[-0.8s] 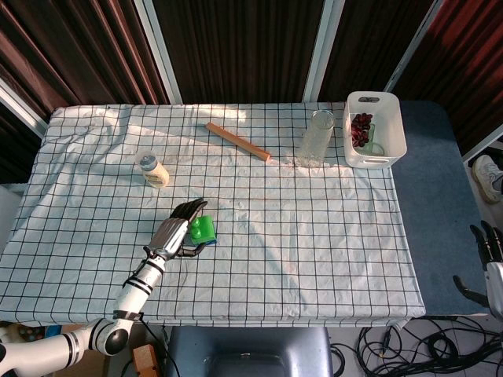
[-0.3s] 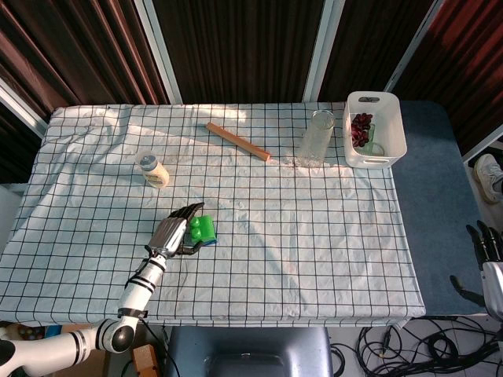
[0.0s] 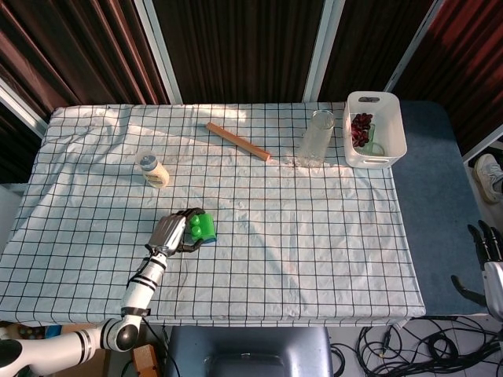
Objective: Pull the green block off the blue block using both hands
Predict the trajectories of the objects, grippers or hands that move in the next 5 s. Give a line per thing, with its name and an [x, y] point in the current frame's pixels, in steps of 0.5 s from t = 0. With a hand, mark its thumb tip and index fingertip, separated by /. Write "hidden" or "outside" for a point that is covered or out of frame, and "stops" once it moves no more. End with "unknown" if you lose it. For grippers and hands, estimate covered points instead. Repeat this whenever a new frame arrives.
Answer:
green toy block: [202, 227] [200, 222] [209, 240] [213, 240] [217, 239] [220, 238] [221, 240] [219, 237] [209, 229] [171, 235] [178, 246]
blue toy block: [206, 232] [207, 225] [220, 243] [223, 243] [227, 243] [230, 243] [232, 245] [233, 243] [240, 238] [302, 219] [317, 220]
left robot hand: [202, 240]/[204, 212] [201, 236]/[200, 207] [208, 256]/[210, 223] [212, 256]/[214, 223] [216, 255]/[218, 222] [219, 253]/[221, 221] [221, 255]/[223, 223] [218, 252]/[221, 219] [209, 246]/[210, 212] [171, 249]/[171, 219] [176, 256]/[178, 228]
right robot hand: [452, 276]/[468, 225] [439, 274]/[454, 223] [353, 247]/[351, 193] [296, 254]/[288, 204] [255, 259]/[244, 211] [239, 260]/[231, 218] [235, 258]/[231, 223] [235, 255]/[233, 222] [242, 251]/[237, 221] [305, 232]/[299, 204] [323, 232]/[315, 198]

